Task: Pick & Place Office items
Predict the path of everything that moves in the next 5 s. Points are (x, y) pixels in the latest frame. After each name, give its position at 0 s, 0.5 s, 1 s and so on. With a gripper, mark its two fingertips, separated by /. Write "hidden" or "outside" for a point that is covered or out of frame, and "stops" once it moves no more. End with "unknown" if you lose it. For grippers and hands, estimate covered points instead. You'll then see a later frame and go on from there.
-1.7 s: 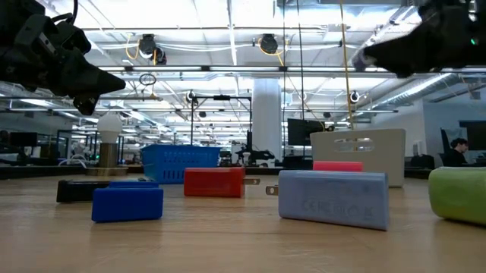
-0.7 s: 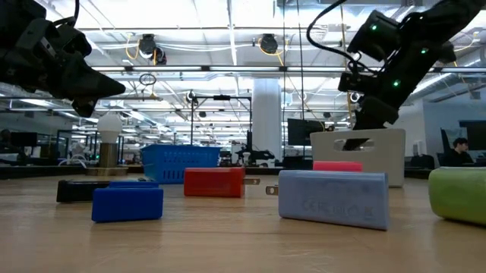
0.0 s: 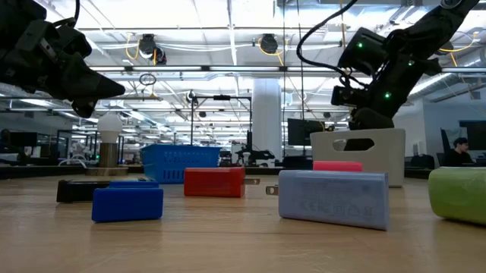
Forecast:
black stamp: (101, 190) (101, 190) (101, 190) (101, 190) (101, 190) (101, 190) (102, 190) (106, 186) (109, 182) (116, 165) (135, 95)
robot's left gripper: (124, 90)/(124, 89) (124, 89)/(124, 89) (122, 89)/(122, 89) (122, 90)/(122, 90) (121, 95)/(120, 95) (118, 95)/(118, 95) (109, 101)/(109, 101) (120, 131)/(117, 126) (111, 178)/(103, 183) (117, 187)/(101, 197) (102, 191)/(98, 192)
robot's right gripper: (343, 152)/(344, 150) (332, 80)/(329, 87) (370, 24)/(365, 29) (375, 54)/(375, 54) (374, 45)/(374, 45) (381, 41)/(381, 42) (381, 40)/(381, 40) (380, 45)/(380, 45) (380, 41)/(380, 41) stops

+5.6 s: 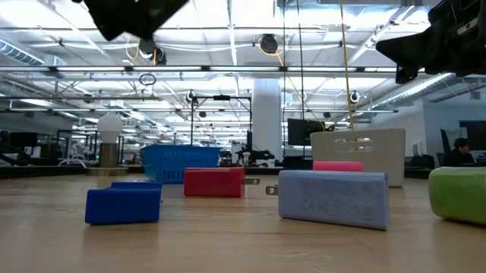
black stamp: (157, 11) (122, 28) (101, 62) (99, 71) (144, 68) hidden hidden hidden hidden hidden hidden
robot's left gripper: (152, 33)/(150, 27) (112, 63)/(111, 59) (104, 79)/(103, 75) (102, 87)/(102, 83) (140, 85)/(142, 83) (168, 133)/(169, 133) (162, 159)/(163, 160) (162, 160)/(164, 162) (183, 98)/(185, 96) (153, 21)/(152, 20) (132, 43)/(132, 43)
robot's right gripper: (378, 47)/(378, 47) (377, 50)/(377, 50) (376, 54)/(376, 54) (376, 54)/(375, 54) (374, 53)/(374, 53) (374, 56)/(374, 56) stops

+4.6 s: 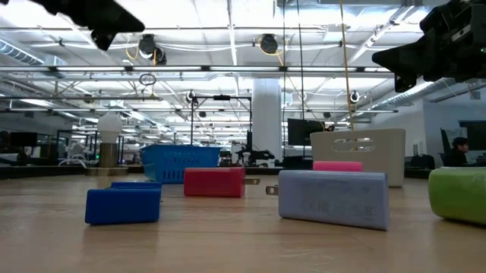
pink charger: (338, 174) (338, 174) (338, 174) (338, 174) (338, 174) (338, 174) (338, 174) (338, 174) (339, 174) (341, 173) (344, 160)
robot's left gripper: (146, 27)/(146, 27) (131, 53)/(131, 53) (129, 79)/(129, 79) (128, 83)/(128, 83) (126, 82)/(126, 82) (128, 91)/(128, 90) (128, 91)/(128, 90) (125, 101)/(125, 100) stops
robot's right gripper: (374, 58)/(374, 58) (374, 58)/(374, 58) (374, 59)/(374, 59) (374, 59)/(374, 59) (375, 60)/(374, 60) (367, 71)/(367, 71) (346, 80)/(340, 81) (371, 77)/(312, 76) (347, 126)/(291, 122) (354, 159)/(294, 157) (343, 161)/(301, 159)

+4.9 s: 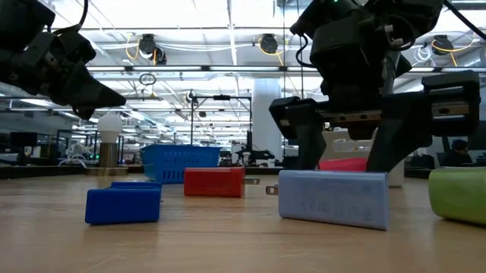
pink charger: (343, 173) (346, 108) (349, 43) (379, 35) (379, 56) (363, 113) (365, 142) hidden hidden hidden (364, 153)
robot's right gripper: (347, 160)/(299, 159) (329, 155)/(295, 153) (340, 15)/(315, 27) (379, 15)/(364, 29) (379, 34)/(368, 45) (346, 106)/(348, 105) (356, 140)/(360, 136) (359, 152)/(361, 148) (358, 146)/(361, 143) (355, 142)/(358, 139) (342, 78)/(343, 93)

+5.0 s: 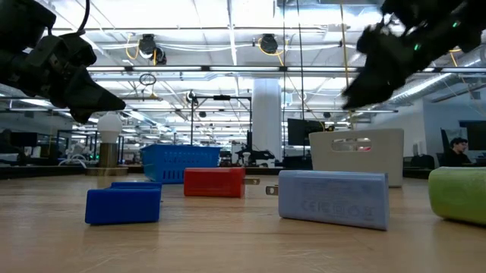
blue stamp: (125, 203) (125, 203) (125, 203) (125, 203) (125, 203) (125, 203) (125, 203) (125, 203) (125, 203) (121, 203) (138, 198)
robot's left gripper: (125, 105)/(124, 104) (124, 108)/(123, 107) (125, 108)/(124, 107) (125, 108)/(124, 107) (121, 111)/(121, 111) (129, 87)/(129, 87) (143, 134)/(130, 122) (186, 107)/(128, 109) (181, 126)/(113, 133) (187, 179)/(113, 191) (183, 187)/(126, 194)
robot's right gripper: (342, 78)/(343, 93) (379, 19)/(376, 25) (372, 61)/(372, 61) (372, 62)/(372, 62) (371, 66)/(371, 66) (374, 64)/(374, 65) (374, 70)/(374, 70) stops

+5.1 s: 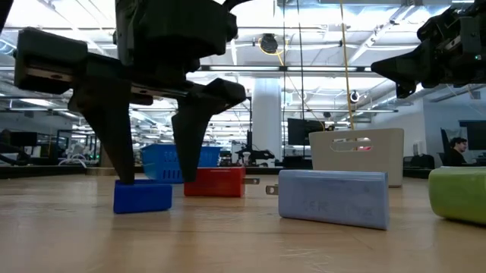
blue stamp: (142, 196) (140, 195) (138, 195) (142, 194) (144, 194) (138, 183) (139, 183) (135, 108) (129, 14) (109, 42) (106, 64)
robot's left gripper: (186, 184)/(132, 190) (181, 134)/(117, 139) (187, 165)/(125, 175) (194, 169)/(131, 180) (185, 163)/(119, 173) (186, 200)/(122, 208) (156, 208)/(119, 211) (127, 136)/(114, 136) (130, 19)/(121, 16) (125, 50)/(123, 47) (116, 69)/(116, 66)
robot's right gripper: (374, 70)/(374, 71) (374, 70)/(374, 70) (374, 70)/(374, 71) (374, 70)/(374, 71) (374, 71)/(374, 71) (373, 73)/(373, 73) (373, 74)/(373, 74) (373, 75)/(373, 75) (373, 76)/(373, 77) stops

